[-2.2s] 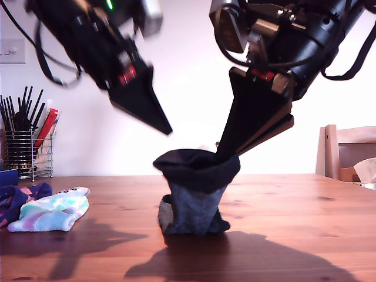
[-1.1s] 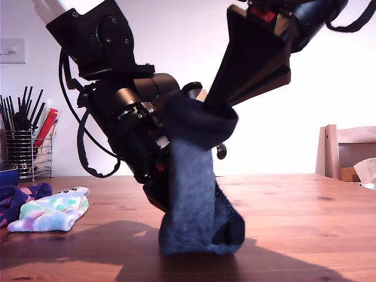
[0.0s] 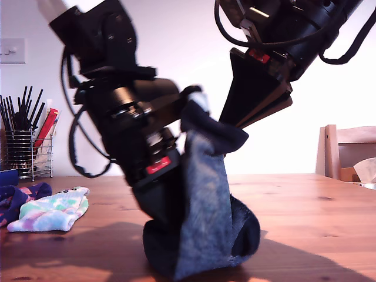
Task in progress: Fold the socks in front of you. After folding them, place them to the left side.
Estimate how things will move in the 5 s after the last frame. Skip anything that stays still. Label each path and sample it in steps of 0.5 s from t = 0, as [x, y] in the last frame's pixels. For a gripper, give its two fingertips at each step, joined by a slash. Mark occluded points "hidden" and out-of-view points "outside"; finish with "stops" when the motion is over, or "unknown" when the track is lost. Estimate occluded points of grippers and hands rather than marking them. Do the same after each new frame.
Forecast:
blue-grey socks with black cuff and toe: [203, 203] [198, 211] [193, 220] [191, 229] [188, 231] [187, 232] [186, 231] [186, 230] [186, 230] [175, 229] [164, 223]
robot's left gripper: [191, 246]/[191, 246] [156, 216]/[156, 216] [134, 179]/[134, 179] [131, 174]/[132, 174] [139, 168]/[139, 168] [141, 166]/[142, 165] [156, 160]/[158, 157] [170, 187]/[173, 185] [176, 193]/[176, 193] [159, 194]/[159, 194] [149, 175]/[150, 175]
robot's right gripper: [217, 135]/[218, 135] [216, 135]/[216, 136] [198, 164]/[199, 164] [185, 189]/[186, 190] [179, 200]/[180, 200] [171, 198]/[179, 198] [172, 151]/[183, 154] [192, 156]/[202, 158] [195, 157]/[205, 160] stops

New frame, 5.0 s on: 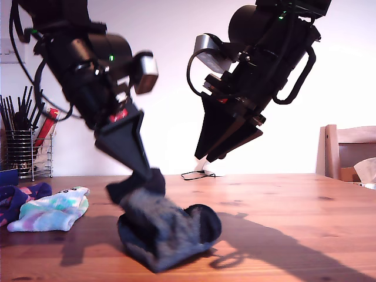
blue-grey socks with black cuff and toe: [164, 223] [149, 218] [147, 224] [147, 225] [144, 225] [143, 225] [141, 224] [142, 225] [143, 226] [135, 221] [125, 215]
robot's left gripper: [149, 175]/[150, 175] [138, 176]/[138, 176] [137, 201]/[138, 201] [134, 200]/[134, 200] [117, 199]/[117, 199] [112, 228]/[113, 227] [106, 205]/[111, 201] [120, 171]/[121, 171] [136, 149]/[136, 149] [143, 203]/[144, 203] [139, 235]/[139, 236]
robot's right gripper: [197, 159]/[206, 162] [172, 155]/[175, 157] [156, 216]/[156, 216] [146, 239]/[147, 239] [149, 246]/[150, 246] [151, 248]/[151, 248] [151, 248]/[151, 248] [142, 225]/[142, 225] [156, 193]/[157, 194] [210, 188]/[210, 188] [211, 187]/[211, 187]

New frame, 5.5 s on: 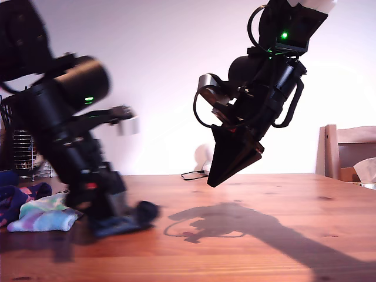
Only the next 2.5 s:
blue-grey socks with black cuff and toe: [115, 210] [112, 207] [108, 204] [105, 201] stops
pastel tie-dye socks: [52, 212] [49, 211] [46, 210] [42, 209] stops
purple socks with pink pattern: [19, 202] [15, 201] [11, 200] [8, 199] stops
robot's left gripper: [107, 224]/[107, 224] [103, 217]/[103, 217] [102, 209]/[102, 210] [118, 144]/[118, 144] [139, 120]/[139, 120] [148, 80]/[148, 80]
robot's right gripper: [210, 187]/[210, 187] [206, 184]/[206, 185] [201, 181]/[202, 182] [193, 174]/[194, 175] [188, 142]/[189, 142] [202, 89]/[203, 89]

